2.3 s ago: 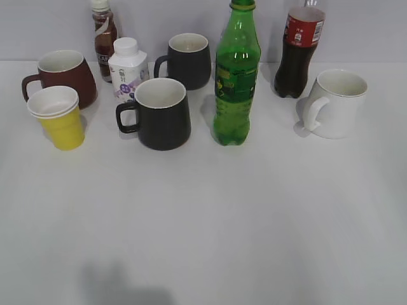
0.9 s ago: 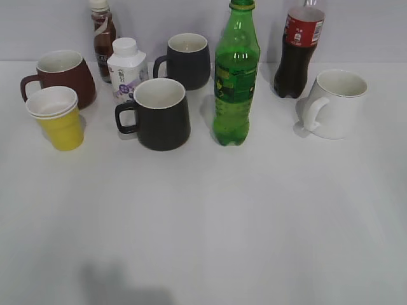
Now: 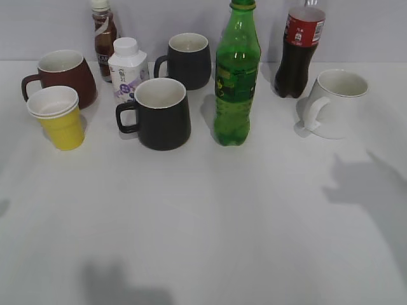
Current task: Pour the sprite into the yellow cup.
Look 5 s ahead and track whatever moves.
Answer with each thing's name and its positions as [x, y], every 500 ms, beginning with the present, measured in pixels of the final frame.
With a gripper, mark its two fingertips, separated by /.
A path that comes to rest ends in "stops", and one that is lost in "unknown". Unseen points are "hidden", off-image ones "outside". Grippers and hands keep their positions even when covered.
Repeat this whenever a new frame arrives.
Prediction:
yellow paper cup: [58, 118] [58, 118] [59, 117] [66, 112] [70, 107] [70, 107] [58, 117] [71, 133] [95, 153] [124, 157] [152, 152]
green Sprite bottle: [236, 78] [236, 78] [236, 78] [236, 78] [236, 78] [236, 78] [237, 78] [237, 78] [236, 77] [235, 72] [240, 54]
robot's left gripper: outside outside/[7, 131] [30, 124]/[67, 130] [53, 123]/[87, 129] [61, 107]/[94, 111] [72, 104]/[96, 108] [54, 118]/[73, 121] [80, 129]/[98, 139] [111, 151]/[124, 166] [133, 153]/[145, 169] [167, 149]/[178, 165]
robot's right gripper: outside [365, 83]/[398, 75] [362, 83]/[395, 75] [362, 83]/[395, 75] [354, 92]/[387, 83] [337, 97]/[369, 86] [277, 114]/[314, 95] [232, 117]/[264, 101] [208, 106]/[237, 94] [213, 101]/[232, 94] [229, 92]/[247, 77]

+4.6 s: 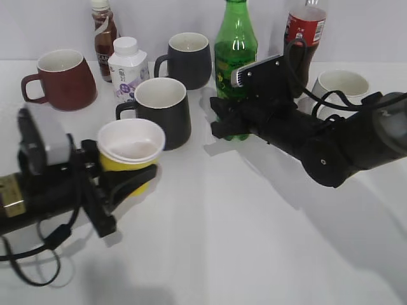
yellow paper cup: [130, 156] [157, 151] [160, 149] [162, 147] [165, 147] [164, 152] [164, 157] [163, 163] [161, 164] stops
green Sprite bottle: [235, 71] [240, 51] [234, 65] [228, 78] [223, 89] [222, 92] [221, 95] stops
robot's left gripper: [142, 152]/[154, 169] [166, 146]/[177, 162] [165, 138]/[177, 153] [175, 140]/[186, 157] [177, 142]/[187, 159] [175, 152]/[185, 170] [176, 154]/[186, 172] [174, 162]/[184, 180] [172, 160]/[182, 178] [174, 162]/[184, 181] [174, 163]/[184, 182]
robot's right gripper: [214, 101]/[233, 94] [237, 89]/[254, 73] [243, 85]/[255, 63] [242, 88]/[249, 64] [242, 88]/[247, 64] [242, 87]/[246, 64] [240, 85]/[243, 62] [240, 85]/[242, 62] [241, 85]/[242, 62] [241, 83]/[241, 60] [241, 79]/[242, 55]

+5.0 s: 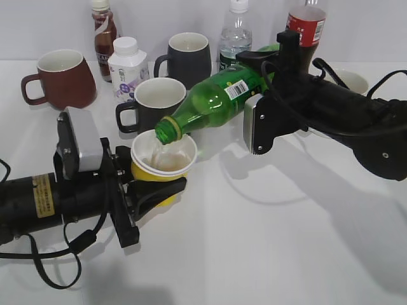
yellow paper cup: [162, 166] [162, 169] [162, 169] [147, 153] [128, 135] [97, 117] [58, 101] [66, 99] [78, 105] [76, 108] [75, 110]
green Sprite bottle: [220, 95] [221, 95] [223, 90] [231, 74] [239, 56] [246, 46] [252, 43] [262, 43] [264, 46] [263, 47] [254, 53]
robot's left gripper: [174, 163]/[184, 181] [174, 165]/[183, 184] [174, 165]/[183, 184] [172, 164]/[182, 182] [159, 137]/[171, 153] [93, 108]/[112, 115] [51, 99]/[72, 103] [70, 98]/[89, 102] [80, 108]/[98, 111] [75, 109]/[104, 115] [59, 115]/[92, 121]
robot's right gripper: [241, 79]/[241, 56] [241, 77]/[242, 54] [243, 76]/[244, 53] [241, 84]/[245, 60] [238, 84]/[251, 62] [240, 80]/[256, 62] [240, 79]/[257, 63] [239, 77]/[258, 65] [237, 77]/[256, 67] [237, 77]/[256, 67] [230, 81]/[248, 72]

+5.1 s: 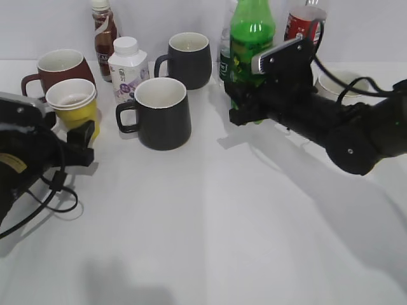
green Sprite bottle: [251, 55] [247, 67] [251, 69] [257, 68] stops
robot's left gripper: [56, 119]/[90, 126] [38, 128]/[74, 132] [23, 153]/[59, 149] outside/[39, 170] outside outside stops
robot's right gripper: [228, 87]/[245, 78] [223, 98]/[240, 89] [221, 107]/[248, 94] [242, 123]/[271, 114] [246, 142]/[278, 130] [335, 193]/[378, 177] outside outside stops

